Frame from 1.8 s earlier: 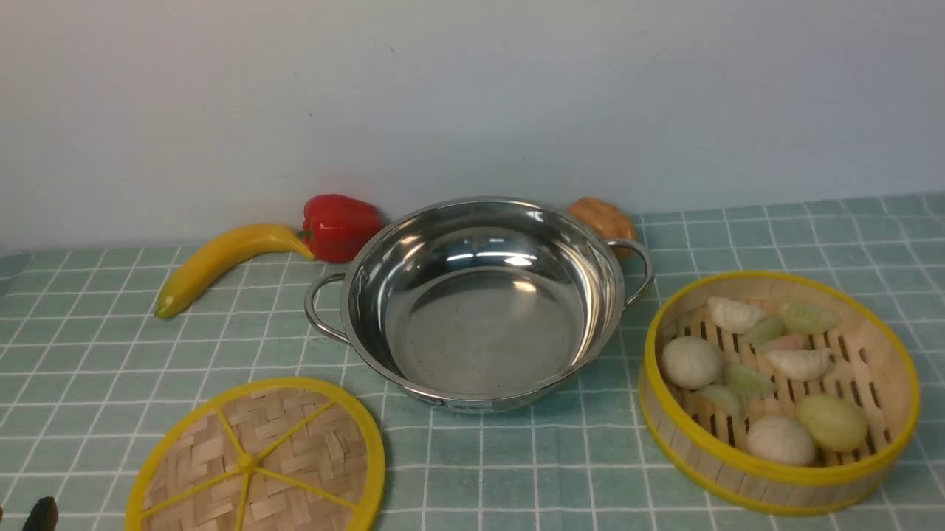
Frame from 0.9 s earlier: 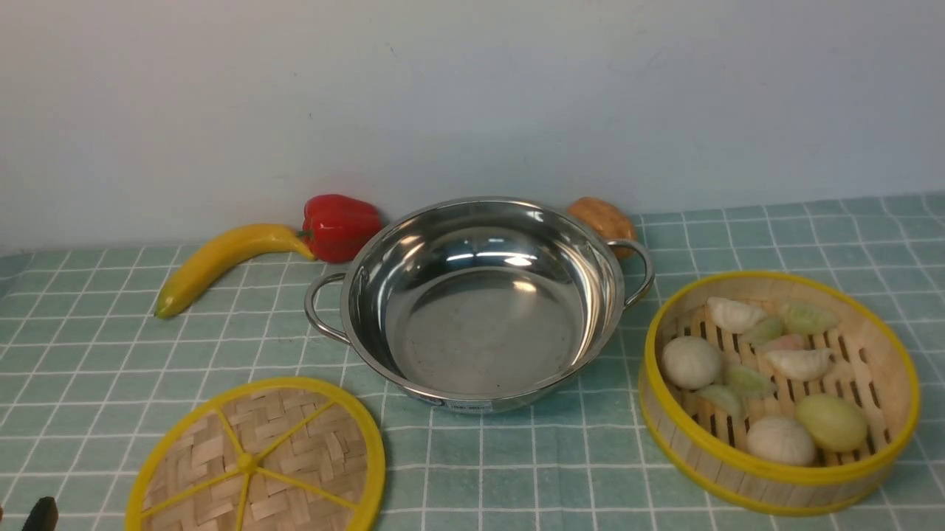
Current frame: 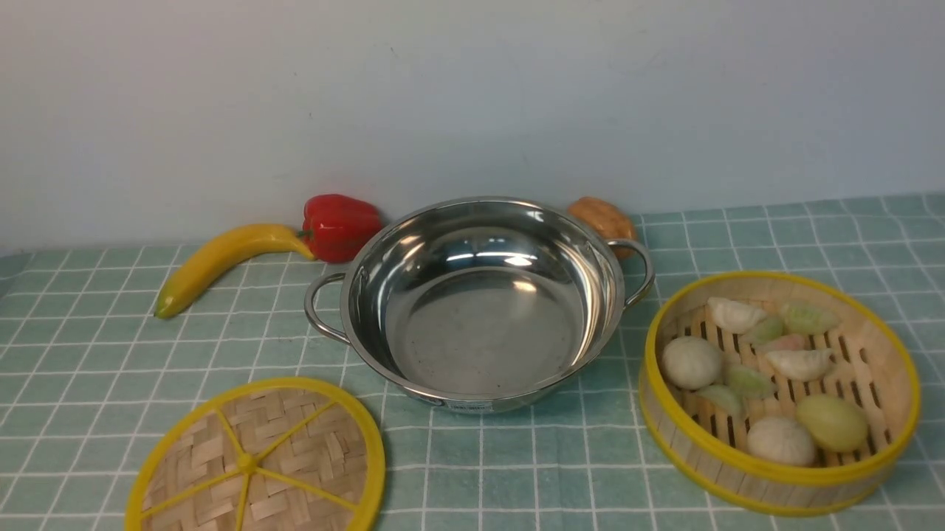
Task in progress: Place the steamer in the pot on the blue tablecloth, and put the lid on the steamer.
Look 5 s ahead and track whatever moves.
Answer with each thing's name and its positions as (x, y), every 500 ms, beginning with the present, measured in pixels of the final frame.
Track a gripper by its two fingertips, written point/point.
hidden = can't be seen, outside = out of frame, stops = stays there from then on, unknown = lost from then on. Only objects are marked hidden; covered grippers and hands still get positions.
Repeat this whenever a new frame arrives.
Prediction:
yellow-rimmed bamboo steamer with dumplings: (780, 391) (780, 391) (780, 391) (780, 391) (780, 391) (780, 391) (786, 397) (806, 370) (691, 273) (496, 249) (474, 285)
robot's left gripper: outside outside outside (53, 421)/(97, 416) (70, 437)/(111, 435) stops
robot's right gripper: outside outside outside outside outside (915, 341)/outside (899, 391)/(920, 394) outside (822, 225)/(833, 224) (564, 203)/(572, 202) (568, 260)/(575, 258)

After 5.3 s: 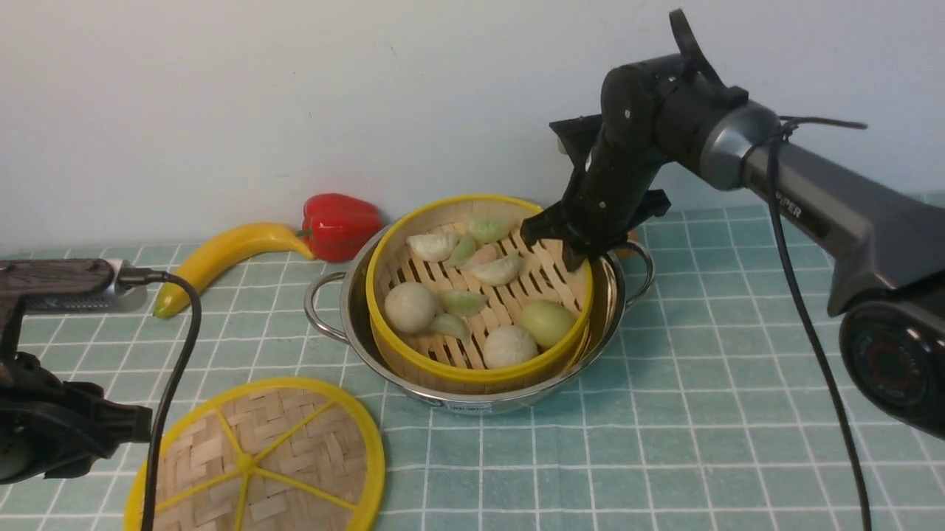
yellow-rimmed woven bamboo lid: (254, 473) (254, 473) (254, 473) (254, 473) (242, 470) (227, 345) (308, 266) (452, 271) (479, 274) (480, 279) (471, 274)
robot's left gripper: (64, 436)/(106, 435) (84, 419)/(125, 416) (197, 439)/(228, 436) (226, 457)/(256, 451) (238, 459)/(257, 455) (95, 325)/(116, 326) (429, 213)/(445, 218) (469, 227)/(484, 232) (478, 233)/(492, 238) (474, 244)/(488, 249) (466, 241)/(479, 246)
robot's right gripper: (568, 263)/(576, 262) (548, 261)/(584, 255) outside outside outside outside outside stops

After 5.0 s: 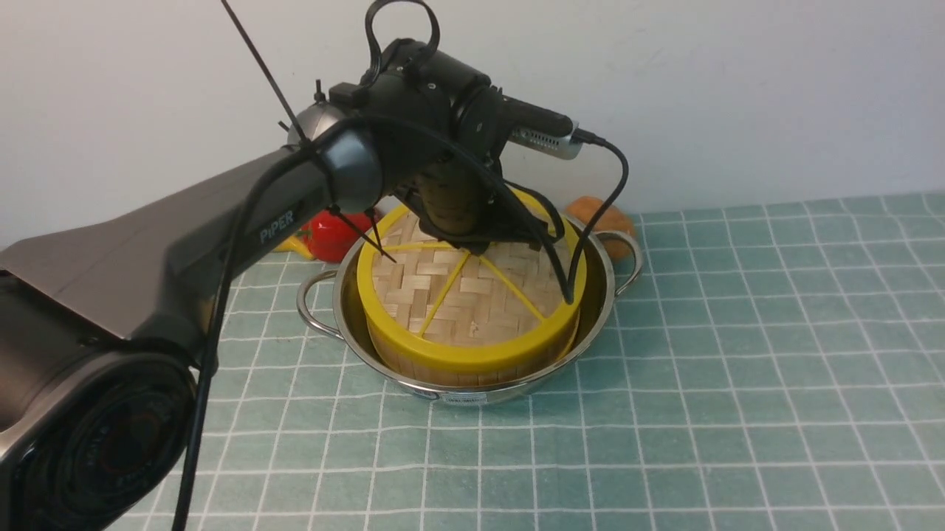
robot's left gripper: (466, 241)/(479, 246) (466, 240)/(479, 245) (466, 239)/(479, 244) (465, 237)/(479, 242) (468, 239)/(481, 245) (389, 130)/(459, 164) outside (81, 20)/(81, 20) (11, 213)/(15, 214) outside outside

